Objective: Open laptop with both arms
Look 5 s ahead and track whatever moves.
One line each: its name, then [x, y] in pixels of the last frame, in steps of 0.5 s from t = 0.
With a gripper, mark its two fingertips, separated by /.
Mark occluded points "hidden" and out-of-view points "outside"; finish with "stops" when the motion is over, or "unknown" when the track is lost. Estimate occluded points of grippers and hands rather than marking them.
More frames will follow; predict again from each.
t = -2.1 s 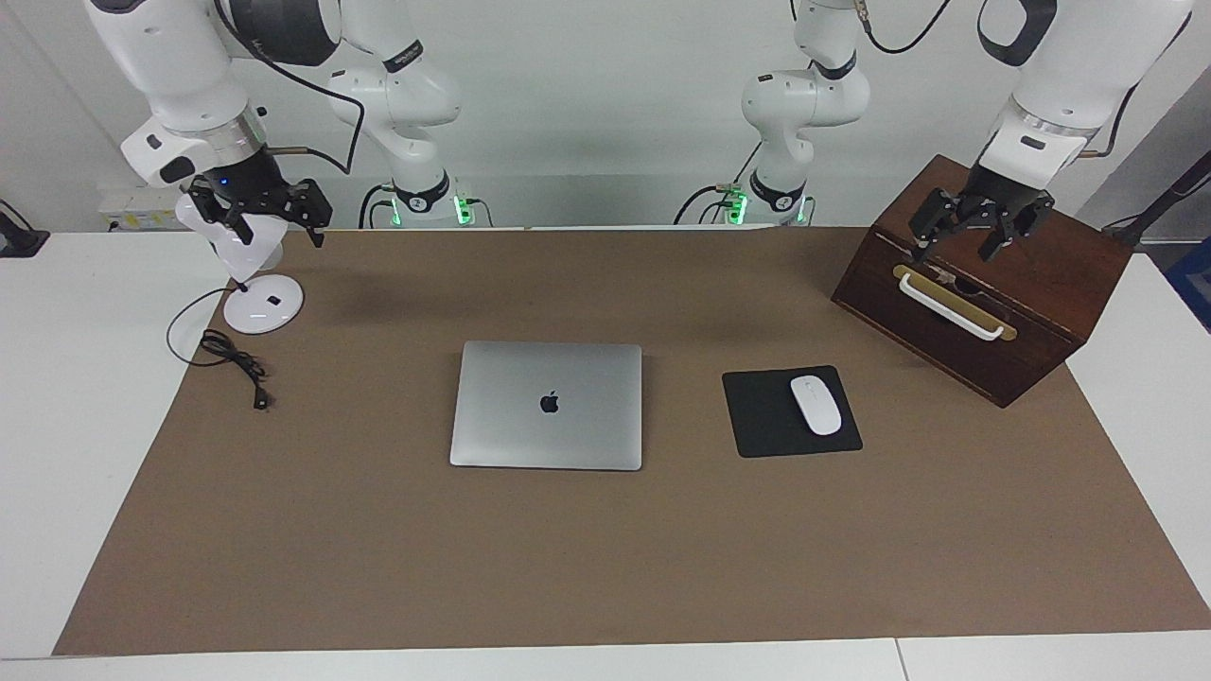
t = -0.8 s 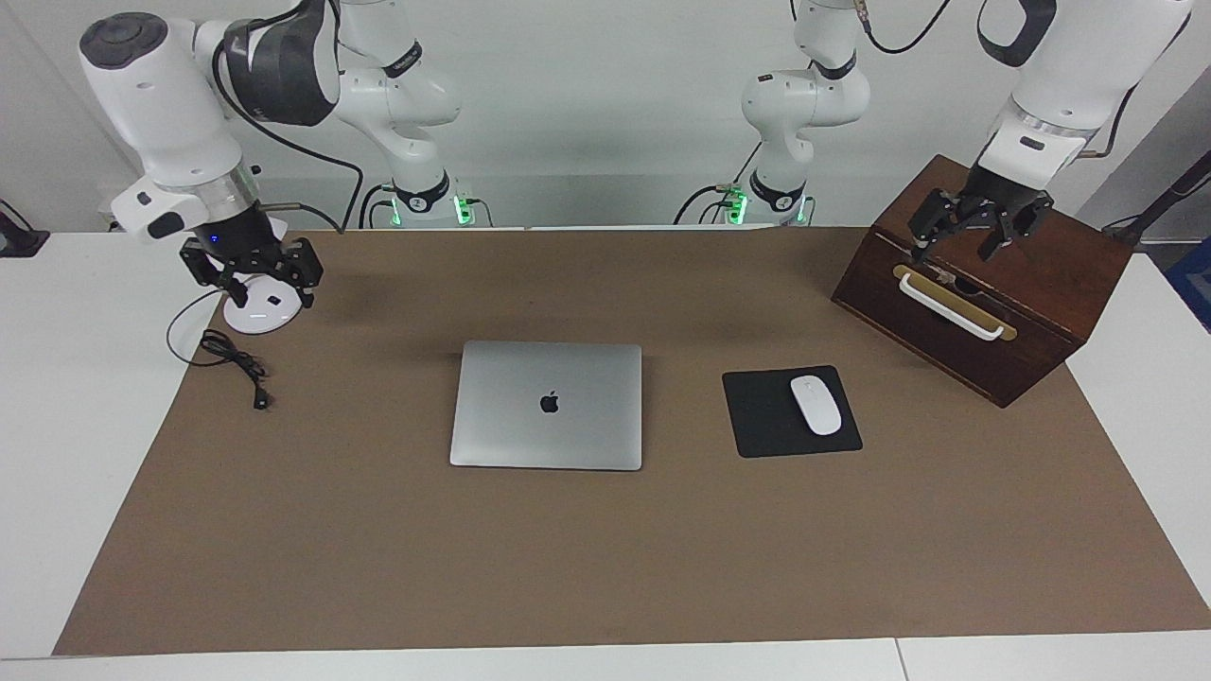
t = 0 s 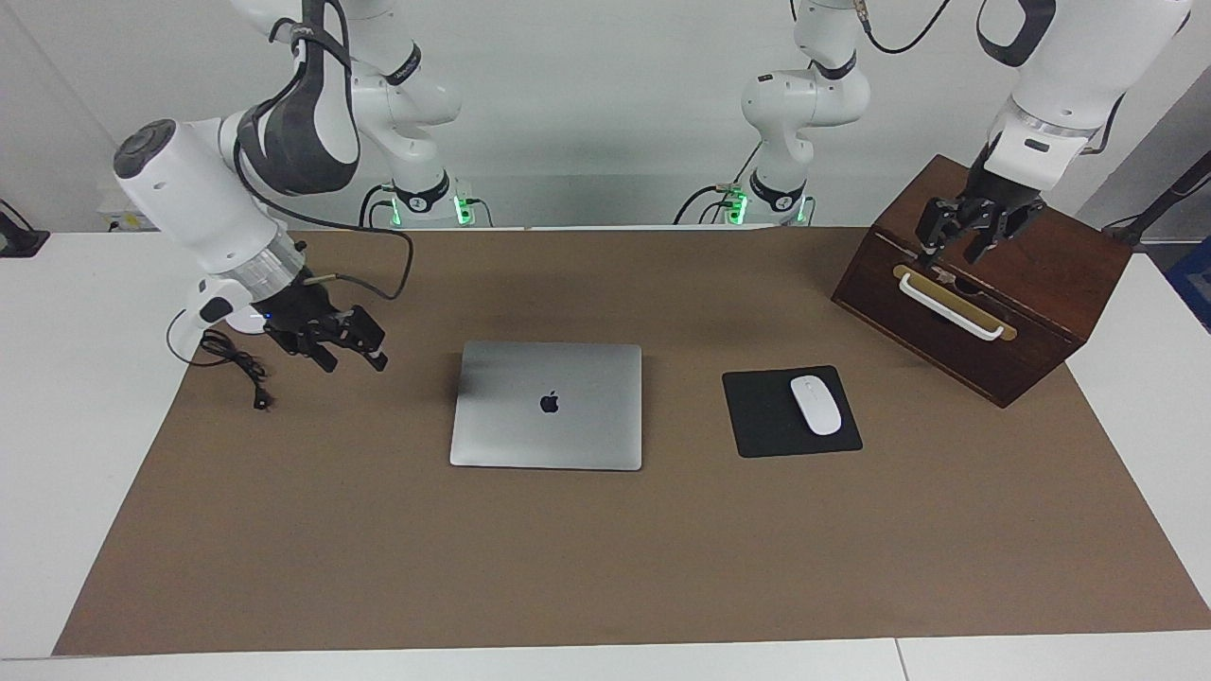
robot's left gripper: [927, 262]/[972, 257] [949, 263]/[949, 263] [947, 278]/[948, 278] [895, 310]/[895, 310] [835, 339]/[836, 339] [772, 364]/[773, 364] [717, 362]/[718, 362] [685, 357]/[685, 357] [657, 353]/[657, 353] [646, 359]/[647, 359] [640, 368]/[640, 368]
robot's right gripper: [332, 367]/[379, 365] [404, 372]/[440, 379] [436, 363]/[466, 369] [483, 330]/[514, 330] [477, 301]/[499, 301] [495, 289]/[504, 293] [512, 284]/[517, 293] [529, 289]/[536, 301] [532, 300]/[540, 314] stops

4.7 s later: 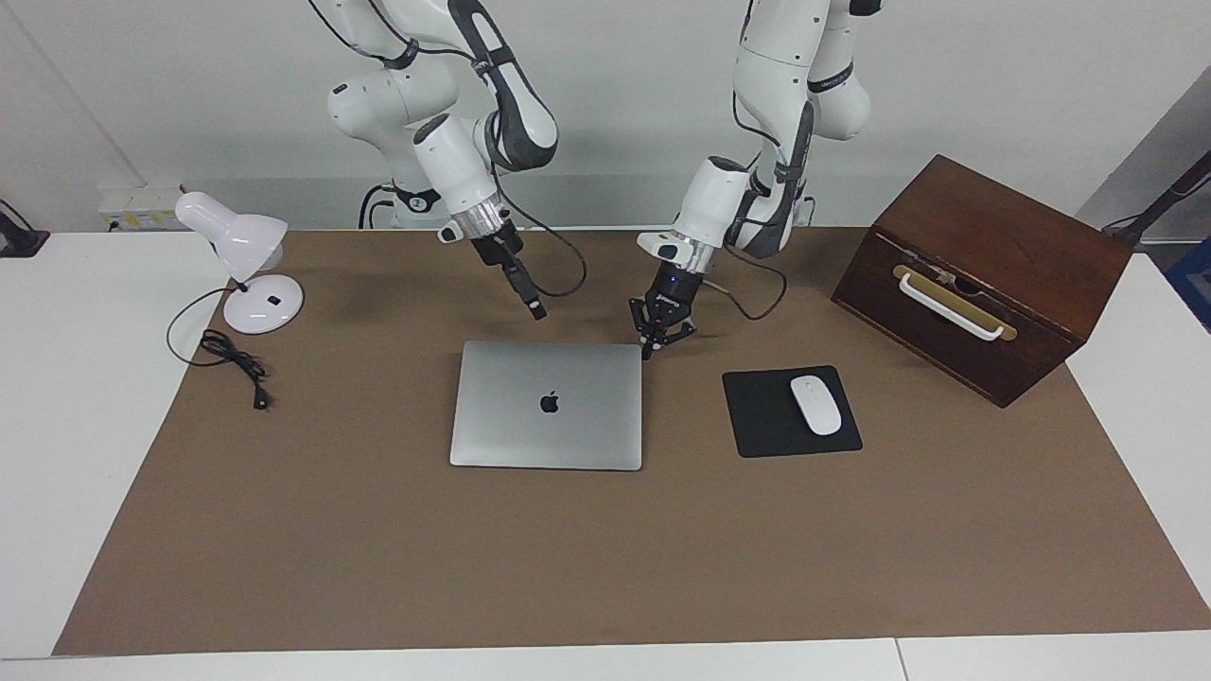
robot's right gripper: [532, 302]/[541, 318] [531, 303]/[541, 318] [531, 304]/[542, 319] [523, 317]/[533, 332] [523, 321]/[532, 336] [517, 327]/[526, 342] [518, 330]/[527, 346] [511, 344]/[521, 360] [518, 350]/[527, 365] [520, 355]/[530, 369] [519, 370]/[530, 380]

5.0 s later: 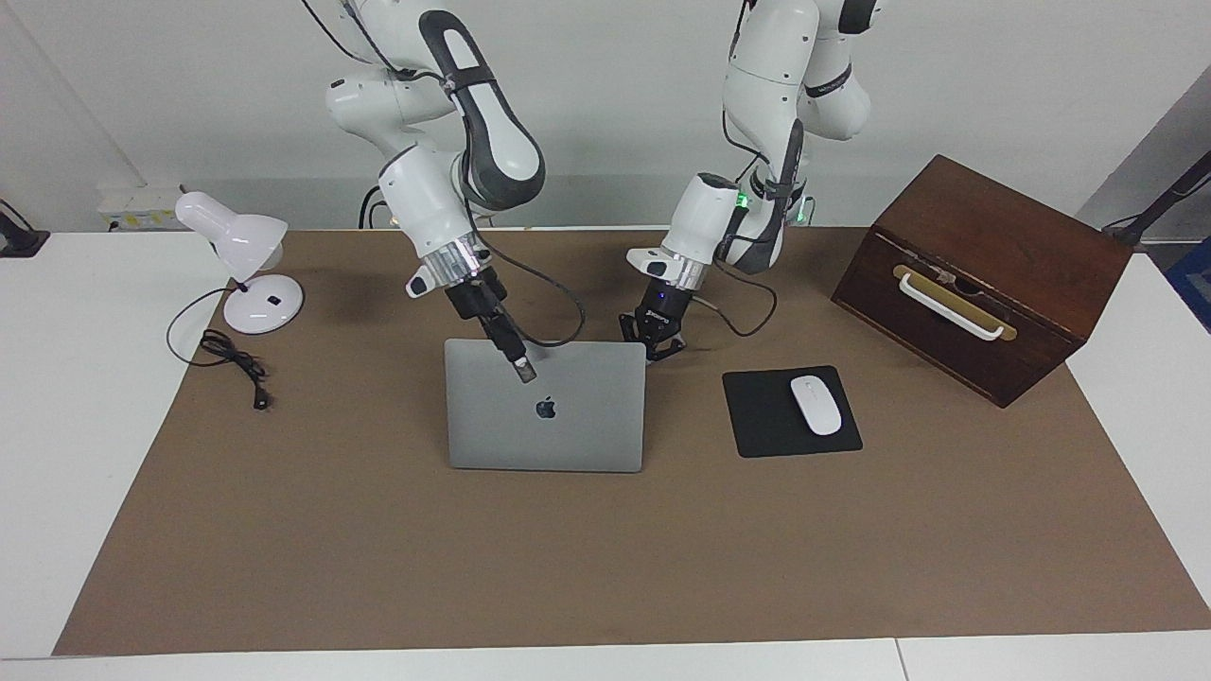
robot's left gripper: [634, 377]/[634, 377] [634, 377]/[634, 377] [634, 377]/[634, 377] [634, 377]/[634, 377] [634, 377]/[634, 377] [634, 377]/[634, 377] [634, 377]/[634, 377] [640, 382]/[640, 382] [642, 387]/[642, 387] [656, 389]/[657, 389] [683, 397]/[698, 401]
robot's right gripper: [519, 369]/[530, 379] [520, 382]/[531, 392] [520, 396]/[529, 405] [516, 406]/[522, 415] [521, 435]/[528, 447] [526, 457]/[537, 469] [553, 433]/[561, 447] [629, 317]/[633, 329] [577, 308]/[581, 297] [524, 327]/[557, 314] [438, 281]/[490, 276]

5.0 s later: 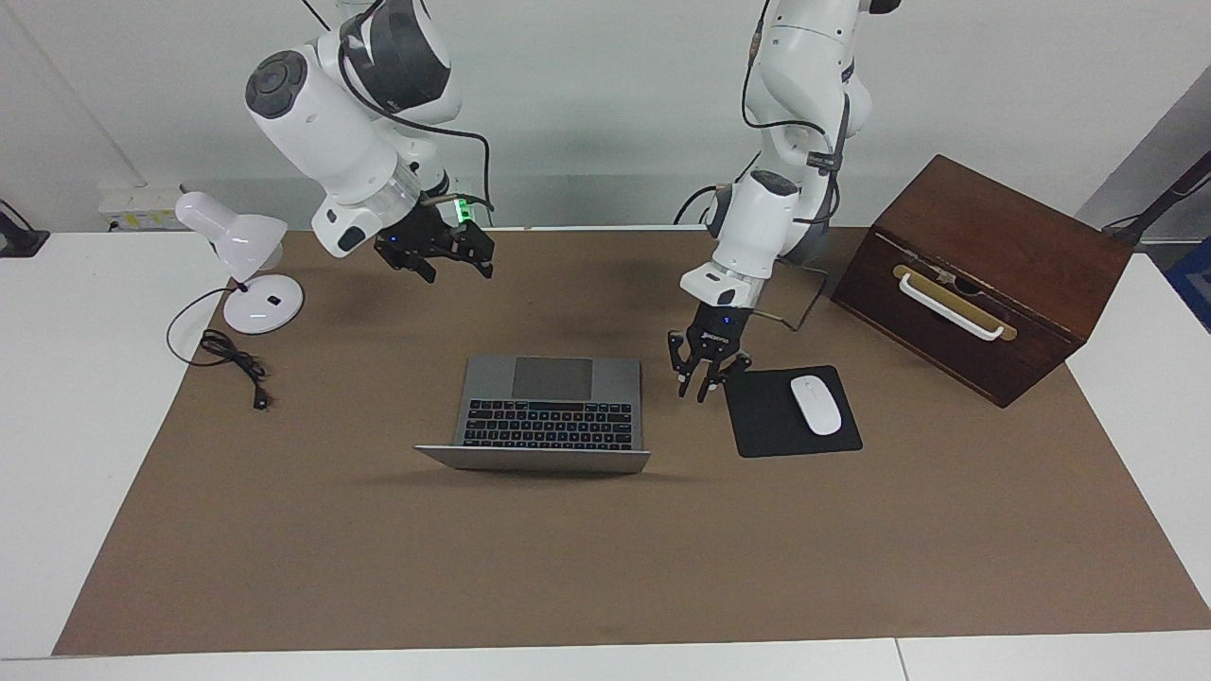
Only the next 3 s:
robot's left gripper: [685, 397]/[702, 401] [717, 387]/[768, 397] [790, 403]/[840, 405] [877, 371]/[928, 371] [916, 300]/[976, 298] [926, 256]/[989, 255] [916, 260]/[977, 259]
robot's right gripper: [432, 277]/[485, 272] [302, 242]/[362, 245] [225, 256]/[296, 262] [237, 251]/[304, 256] [242, 239]/[308, 244] [246, 227]/[311, 233] [240, 226]/[306, 233]

